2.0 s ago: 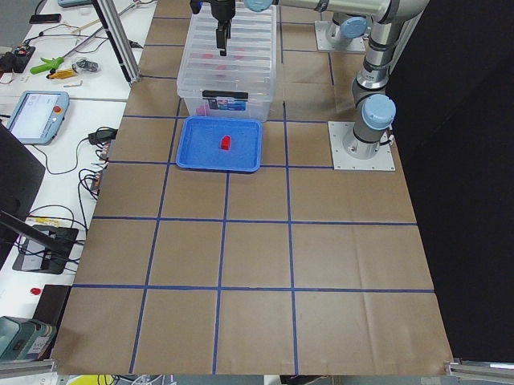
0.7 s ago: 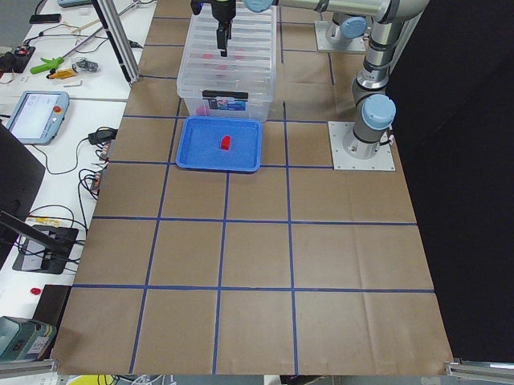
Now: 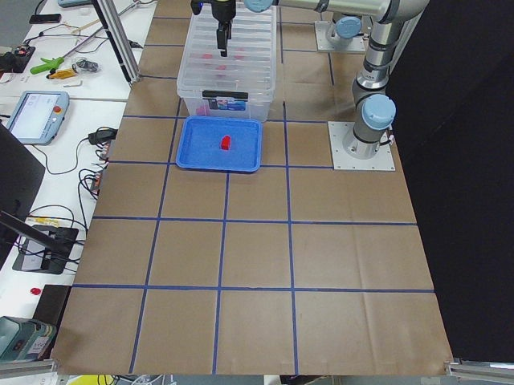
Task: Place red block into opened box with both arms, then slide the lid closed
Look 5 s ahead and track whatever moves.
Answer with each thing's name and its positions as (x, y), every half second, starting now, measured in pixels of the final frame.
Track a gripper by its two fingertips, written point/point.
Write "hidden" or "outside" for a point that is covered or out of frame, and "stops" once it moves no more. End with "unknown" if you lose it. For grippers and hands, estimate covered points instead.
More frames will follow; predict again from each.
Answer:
clear ribbed box lid: (231, 44) (231, 44) (231, 44) (231, 43) (231, 41) (232, 35) (233, 27) (234, 21) (235, 15) stops
robot's left gripper: (224, 55)/(229, 39) (225, 56)/(229, 39) (225, 56)/(229, 40) (224, 57)/(228, 41) (222, 57)/(229, 41) (219, 65)/(232, 51) (217, 88)/(236, 77) (214, 113)/(236, 107) (214, 129)/(235, 130) (214, 139)/(234, 139) (218, 143)/(232, 143)
robot's right gripper: outside outside (247, 3)/outside (248, 6)/outside (248, 2)/outside outside outside outside outside outside outside

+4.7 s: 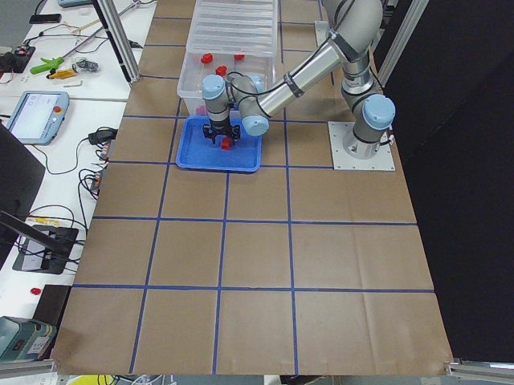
red block: (226, 143) (223, 136) (223, 122) (226, 92) (229, 78) (232, 71) (233, 80) (234, 90) hidden hidden hidden
robot's left gripper: (215, 141)/(234, 142) (220, 143)/(228, 143) (219, 126)/(228, 126) (222, 96)/(231, 96) (224, 70)/(233, 70) (229, 76)/(237, 76) (232, 92)/(240, 92) (233, 96)/(240, 96) (231, 96)/(241, 96) (225, 88)/(243, 88) (228, 65)/(247, 62)

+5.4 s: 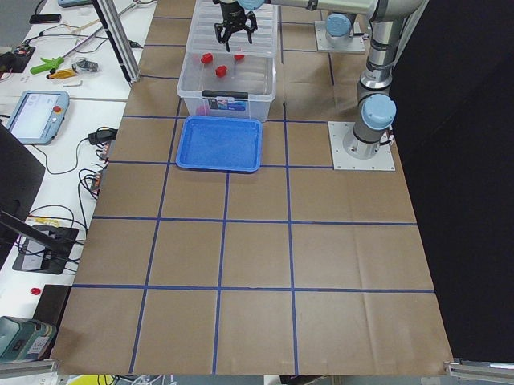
clear ribbed box lid: (235, 14) (235, 14) (235, 14) (235, 14) (235, 14) (234, 17) (234, 20) (233, 26) (232, 31) (232, 35) (232, 39)
robot's left gripper: (230, 50)/(250, 43) (226, 49)/(240, 36) (225, 49)/(230, 33) (233, 49)/(233, 33) (234, 49)/(234, 33) (232, 50)/(232, 33) (231, 51)/(231, 34) (226, 51)/(226, 34) stops
robot's right gripper: outside outside outside outside outside outside outside outside outside outside (248, 0)/outside

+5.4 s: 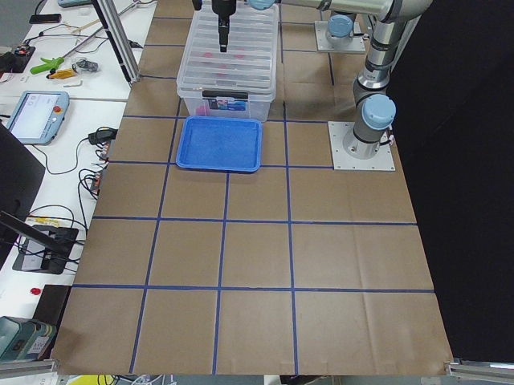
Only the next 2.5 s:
robot's right gripper: (248, 3)/outside (247, 2)/outside outside outside outside outside

